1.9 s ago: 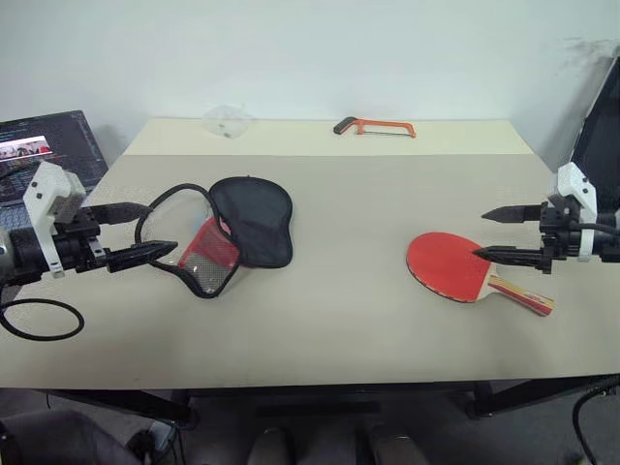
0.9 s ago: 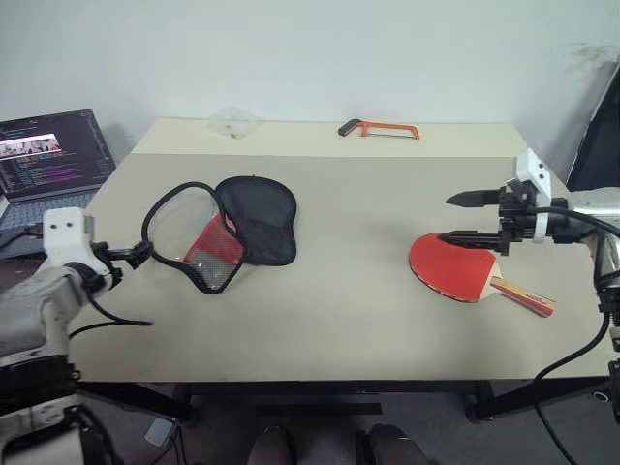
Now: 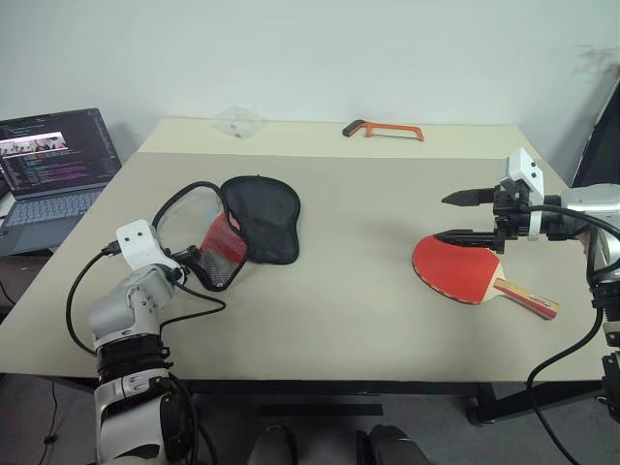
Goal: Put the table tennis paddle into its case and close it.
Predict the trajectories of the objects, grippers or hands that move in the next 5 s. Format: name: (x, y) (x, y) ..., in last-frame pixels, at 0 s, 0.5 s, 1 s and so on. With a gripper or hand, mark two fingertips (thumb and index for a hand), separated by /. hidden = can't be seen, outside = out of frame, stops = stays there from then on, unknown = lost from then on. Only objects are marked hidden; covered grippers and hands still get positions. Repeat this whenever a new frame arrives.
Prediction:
red table tennis paddle: (473, 275) (477, 276) (477, 276) (477, 276) (479, 278) (480, 278) (485, 280) stops
red and black paddle case: (230, 230) (242, 227) (263, 205) (239, 208) (277, 211) (293, 210) (282, 212) (305, 218) (324, 214) (331, 205) (333, 207)
left gripper: (196, 250)/(186, 251) (214, 259)/(207, 256) (237, 225)/(230, 223) (199, 225)/(189, 223) (240, 226)/(231, 224) (264, 228)/(256, 225) (240, 226)/(233, 222) (267, 227)/(259, 222) (295, 209)/(286, 206) (304, 197)/(295, 195) (309, 197)/(290, 194)
right gripper: (433, 235)/(441, 201) (432, 232)/(441, 198) (439, 232)/(450, 198) (444, 232)/(457, 198) (440, 231)/(453, 195) (442, 228)/(457, 193) stops

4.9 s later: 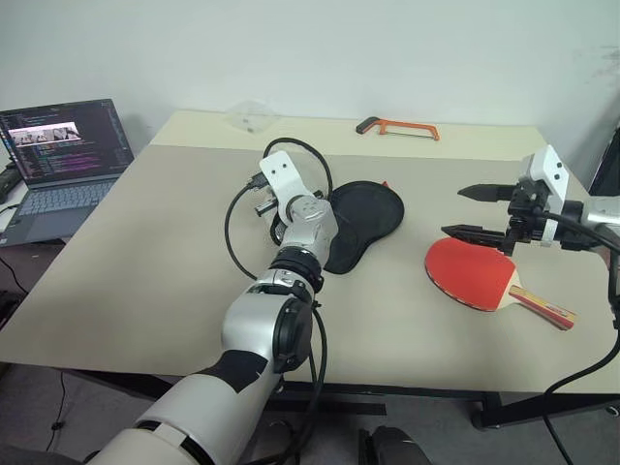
red and black paddle case: (333, 206) (330, 207) (326, 212) (329, 211) (331, 211) (335, 208) (346, 200) (347, 197) (343, 198) (340, 198) (337, 199)
left gripper: (310, 199)/(296, 197) (305, 190)/(266, 181) (302, 184)/(265, 170) (323, 213)/(290, 193) (344, 243)/(315, 216) (364, 263)/(338, 233) (387, 242)/(364, 217) (399, 235)/(374, 207) (387, 242)/(360, 209) (343, 253)/(324, 219) (299, 264)/(288, 229)
right gripper: (441, 229)/(457, 193) (442, 228)/(458, 191) (443, 228)/(460, 193) (446, 228)/(464, 193) (448, 228)/(467, 193) (450, 228)/(469, 192) (445, 225)/(464, 189) (443, 226)/(463, 191) (456, 238)/(477, 206) (485, 266)/(508, 240) (514, 294)/(539, 273)

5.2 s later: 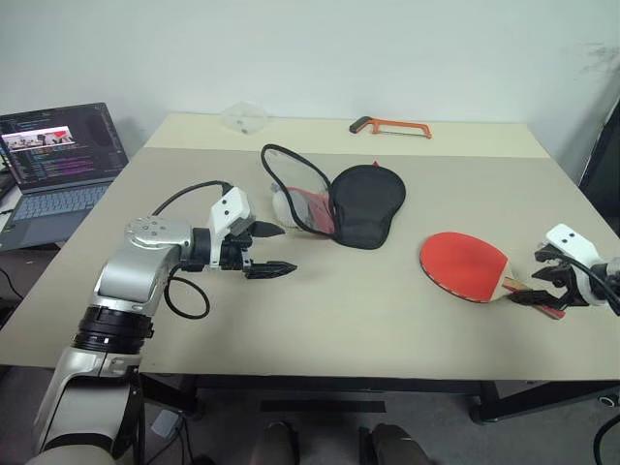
red table tennis paddle: (480, 273) (475, 263) (432, 171) (375, 167) (356, 186) (367, 178) (363, 185) (360, 193) (360, 198) (369, 198) (368, 198)
red and black paddle case: (337, 199) (334, 199) (331, 199) (336, 198) (333, 198) (333, 198) (332, 198) (330, 198) (334, 198) (359, 194) (369, 201)
left gripper: (297, 266)/(286, 232) (294, 264)/(281, 231) (288, 264)/(272, 232) (293, 275)/(276, 242) (295, 280)/(278, 246) (294, 278)/(277, 245) (288, 257)/(270, 232) (281, 237)/(264, 218) (288, 216)/(279, 207) (347, 210)/(339, 201) (384, 229)/(368, 211)
right gripper: (507, 296)/(531, 276) (498, 287)/(511, 276) (445, 205)/(456, 198) (374, 198)/(383, 193) (352, 210)/(361, 202) (365, 202)/(375, 194) (390, 213)/(403, 197) (415, 225)/(431, 199) (427, 232)/(445, 199) (424, 230)/(443, 197) (434, 211)/(460, 179)

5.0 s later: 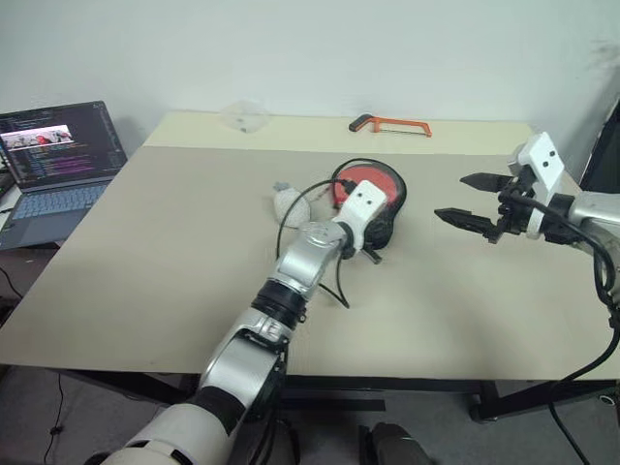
red table tennis paddle: (368, 198) (370, 198) (366, 198) (354, 198) (354, 198) (353, 203) (353, 230) (354, 269) (350, 298) stops
red and black paddle case: (369, 201) (372, 201) (368, 201) (356, 201) (356, 201) (356, 206) (356, 237) (357, 280) (353, 313) stops
blue and white plush keychain: (292, 206) (295, 206) (292, 206) (280, 208) (280, 208) (279, 209) (274, 215) (263, 237) (263, 238) (268, 236) (268, 236)
left gripper: (384, 229)/(368, 211) (283, 238)/(264, 216) (268, 252)/(243, 222) (270, 253)/(242, 224) (270, 254)/(243, 226) (271, 253)/(244, 224) (271, 254)/(244, 226) (269, 257)/(244, 228) (270, 257)/(246, 227) (270, 256)/(246, 227) (273, 236)/(246, 212)
right gripper: (434, 211)/(460, 179) (427, 221)/(408, 204) (403, 239)/(387, 223) (378, 237)/(365, 222) (363, 237)/(351, 222) (362, 241)/(358, 232) (368, 275)/(365, 263) (375, 330)/(373, 317) (371, 372)/(369, 360) (381, 339)/(380, 332) (363, 253)/(386, 223)

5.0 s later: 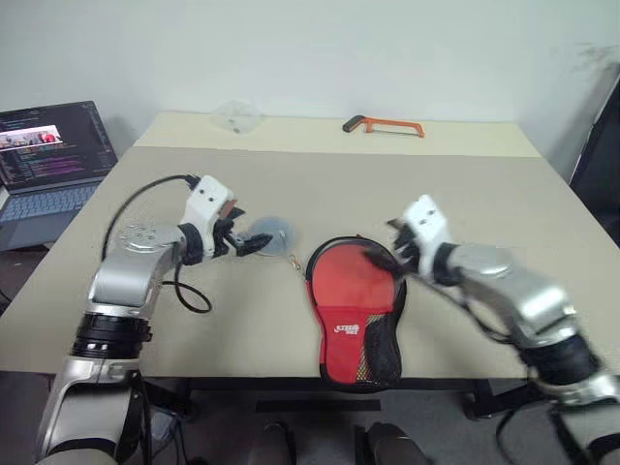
blue and white plush keychain: (268, 236) (279, 236) (285, 237) (281, 235) (278, 231) (292, 236) (306, 222) (319, 214) (319, 201) (320, 188) (346, 186)
white VR controller: hidden hidden hidden hidden hidden hidden hidden (2, 139) (10, 134) (24, 135) (63, 154)
left gripper: (273, 236)/(246, 212) (294, 244)/(271, 224) (304, 247)/(285, 229) (301, 245)/(281, 228) (297, 241)/(273, 224) (308, 247)/(289, 228) (320, 234)/(302, 214) (329, 228)/(304, 199) (332, 219)/(305, 183) (335, 206)/(309, 170) (360, 199)/(338, 162)
right gripper: (363, 253)/(386, 223) (338, 278)/(362, 258) (330, 287)/(353, 267) (320, 288)/(347, 268) (323, 271)/(349, 254) (328, 284)/(352, 265) (328, 286)/(351, 266) (324, 292)/(346, 270) (320, 297)/(342, 274) stops
human hand: outside outside outside outside outside outside outside outside outside (40, 144)/(35, 150) (84, 174)/(97, 126)

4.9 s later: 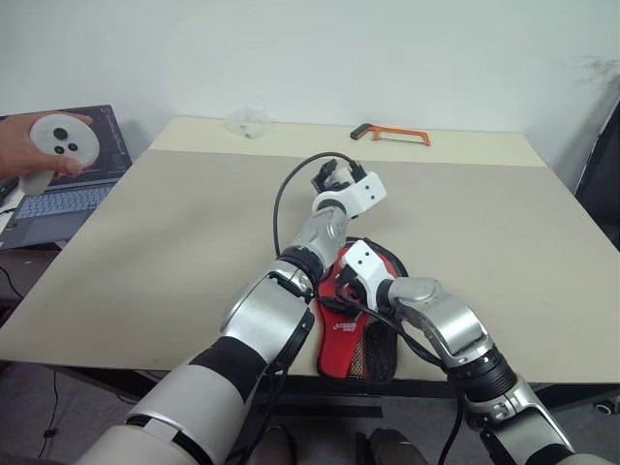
blue and white plush keychain: (342, 185) (360, 189) (356, 197) (352, 209) (353, 218) (359, 223) (364, 199) (371, 199) (387, 246) (387, 241) (381, 229)
white VR controller: (59, 150) (78, 171) (46, 184) hidden hidden (6, 195) (49, 160) (31, 181) hidden hidden hidden
left gripper: (356, 199)/(333, 162) (375, 199)/(357, 165) (370, 212)/(357, 175) (366, 224)/(354, 190) (368, 230)/(357, 200) (370, 231)/(360, 207) (375, 213)/(364, 186) (380, 215)/(369, 184) (381, 235)/(364, 203) (348, 203)/(333, 166) (307, 246)/(297, 210)
right gripper: (318, 299)/(340, 276) (320, 301)/(343, 277) (316, 301)/(339, 277) (312, 300)/(335, 276) (309, 300)/(333, 275) (309, 299)/(332, 275) (314, 301)/(338, 277) (317, 302)/(341, 278) (310, 300)/(333, 276) (309, 300)/(332, 276) (318, 282)/(341, 246)
human hand: (80, 170)/(92, 120) (99, 192)/(118, 148) (61, 205)/(85, 165) outside outside (1, 223)/(46, 174) (61, 189)/(88, 129) (38, 203)/(77, 153) outside outside outside

